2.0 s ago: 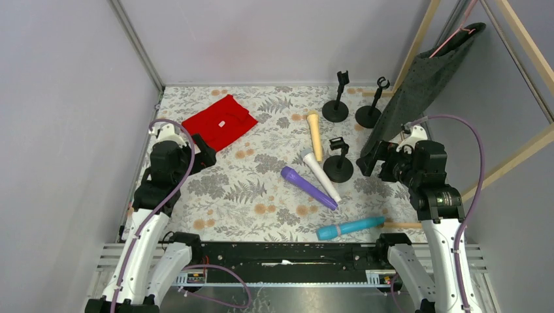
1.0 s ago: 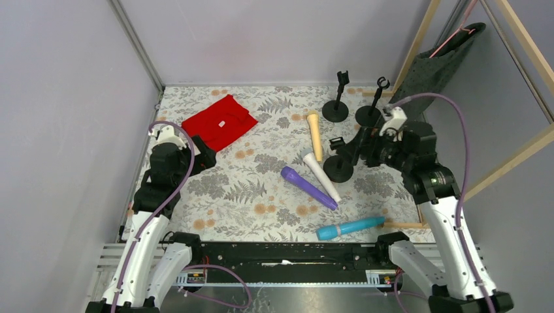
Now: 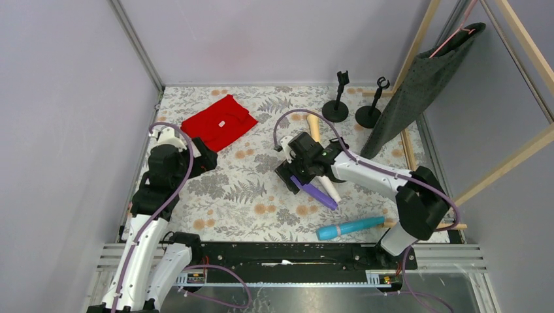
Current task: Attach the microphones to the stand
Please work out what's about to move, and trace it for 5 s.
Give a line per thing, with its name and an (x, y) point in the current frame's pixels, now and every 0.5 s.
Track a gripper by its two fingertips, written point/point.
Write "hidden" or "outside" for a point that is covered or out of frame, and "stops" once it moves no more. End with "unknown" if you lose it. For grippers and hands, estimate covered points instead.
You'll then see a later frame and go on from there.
purple microphone: (308, 188) (308, 188) (308, 188) (309, 188) (307, 176) (307, 155) (331, 159) (335, 160) (329, 162) stops
robot's left gripper: (193, 161)/(216, 153) (194, 162)/(216, 154) (194, 162)/(217, 153) (194, 162)/(217, 154) (192, 161)/(215, 153) (196, 153)/(218, 148) (260, 159)/(280, 167) (310, 163)/(329, 180) (324, 170)/(338, 184) (327, 173)/(333, 179) (323, 175)/(329, 182)
robot's right gripper: (290, 188)/(306, 172) (294, 185)/(304, 172) (294, 184)/(301, 175) (295, 182)/(301, 175) (286, 175)/(293, 168) (296, 137)/(305, 131) (331, 141)/(340, 142) (331, 141)/(339, 142) (325, 144)/(332, 143) (325, 147)/(335, 146) (325, 155)/(337, 154)

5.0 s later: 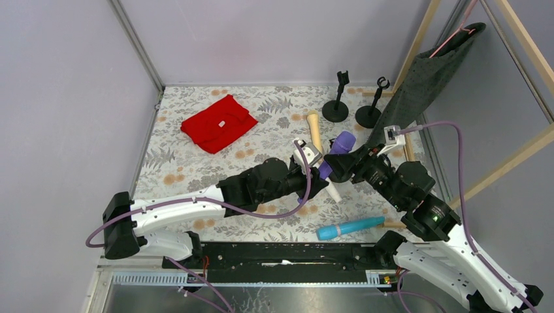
purple microphone: (327, 165) (327, 165) (332, 163) (365, 161) (381, 160) (379, 159) (378, 158) (376, 160) (378, 157) (384, 152) (394, 157)
robot's left gripper: (323, 175)/(329, 182) (322, 174)/(328, 181) (310, 158)/(333, 174) (281, 118)/(307, 108) (278, 126)/(305, 116) (277, 126)/(304, 115) (259, 129)/(280, 112) (254, 115)/(273, 92) (242, 117)/(262, 100) (287, 153)/(305, 155) (319, 166)/(336, 179)
robot's right gripper: (325, 155)/(337, 154) (320, 152)/(328, 153) (327, 150)/(334, 151) (362, 146)/(371, 150) (383, 147)/(393, 153) (378, 146)/(390, 151) (376, 146)/(388, 151) (373, 149)/(385, 153) (377, 141)/(390, 145) (378, 139)/(391, 143) (386, 140)/(398, 144)

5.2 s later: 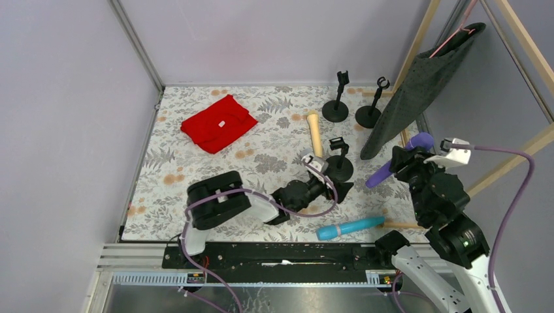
purple microphone: (399, 160) (402, 165) (402, 167) (403, 168) (405, 169) (405, 170) (397, 168) (384, 167) (379, 169) (371, 168) (361, 163)
black microphone stand: (338, 162) (338, 162) (338, 162) (341, 159) (339, 158) (321, 163) (289, 178) (281, 190) (286, 188) stops
white microphone: (321, 176) (321, 176) (321, 176) (321, 176) (319, 178) (311, 183) (305, 185) (314, 180) (319, 178) stops
robot's left gripper: (334, 168)/(353, 181) (335, 156)/(356, 166) (341, 149)/(357, 156) (344, 148)/(353, 152) (350, 147)/(352, 149) (333, 148)/(336, 151) (298, 170)/(300, 173) (287, 180)/(290, 183) (297, 177)/(300, 180) (289, 178)/(297, 187) (275, 178)/(286, 188)
robot's right gripper: (395, 146)/(408, 149) (398, 153)/(411, 156) (396, 154)/(409, 157) (397, 155)/(410, 158) (399, 156)/(412, 159) (402, 157)/(415, 160) (392, 155)/(404, 157) (377, 154)/(389, 156) (373, 157)/(384, 158) (367, 156)/(377, 158) (360, 150)/(368, 153)

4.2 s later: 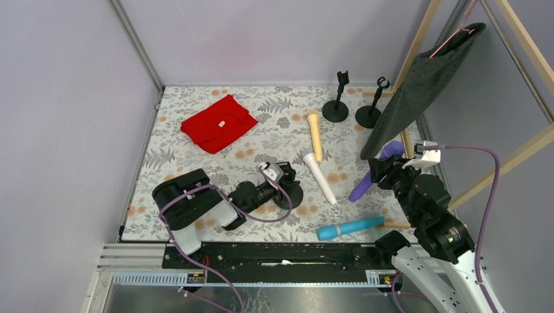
purple microphone: (377, 170) (367, 166) (357, 162) (355, 162) (354, 164) (354, 166) stops
robot's left gripper: (296, 176)/(300, 180) (284, 181)/(293, 190) (270, 173)/(282, 183) (262, 161)/(277, 174) (274, 153)/(283, 181) (275, 151)/(274, 179) (282, 157)/(279, 183) (286, 158)/(283, 181) (289, 165)/(288, 179) (291, 165)/(292, 176) (295, 158)/(301, 181)
robot's right gripper: (370, 158)/(381, 159) (364, 155)/(374, 156) (357, 148)/(364, 151) (354, 143)/(360, 146) (351, 149)/(358, 150) (349, 154)/(356, 154) stops

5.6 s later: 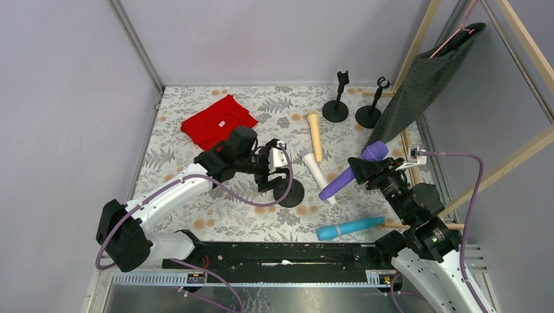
purple microphone: (354, 169) (354, 169) (353, 169) (349, 167) (344, 162) (340, 157) (339, 158) (338, 158) (335, 159) (332, 159) (329, 159)
black microphone stand: (288, 187) (290, 188) (298, 194) (301, 198) stops
robot's left gripper: (282, 162)/(284, 185) (286, 167)/(286, 176) (291, 171)/(293, 180) (298, 177)/(302, 192) (291, 173)/(298, 196) (288, 176)/(295, 197) (286, 179)/(293, 196) (284, 183)/(290, 198) (287, 180)/(293, 194) stops
robot's right gripper: (349, 157)/(356, 157) (349, 157)/(356, 157) (349, 156)/(356, 156) (346, 157)/(353, 157) (342, 144)/(347, 145) (339, 143)/(344, 145) (338, 142)/(342, 145) (337, 143)/(341, 146) (335, 144)/(339, 146) (333, 145)/(337, 147) (330, 144)/(334, 146)

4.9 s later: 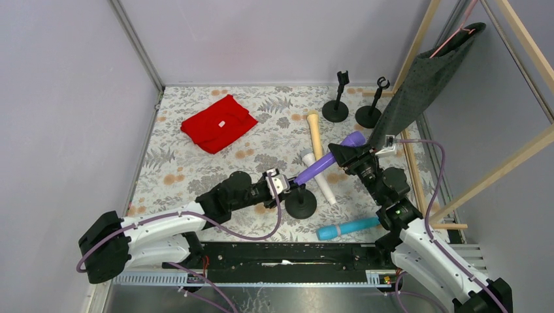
purple microphone: (330, 159) (327, 160) (323, 160) (321, 161) (321, 160) (321, 159) (319, 160) (316, 161) (311, 162) (304, 163) (298, 165)
robot's right gripper: (330, 144)/(334, 146) (322, 148)/(326, 150) (318, 150)/(323, 151) (319, 149)/(324, 150) (318, 149)/(324, 150) (317, 146)/(323, 147) (313, 148)/(320, 149) (309, 151)/(317, 152) (300, 153)/(309, 153) (294, 156)/(304, 155) (285, 161)/(296, 160)

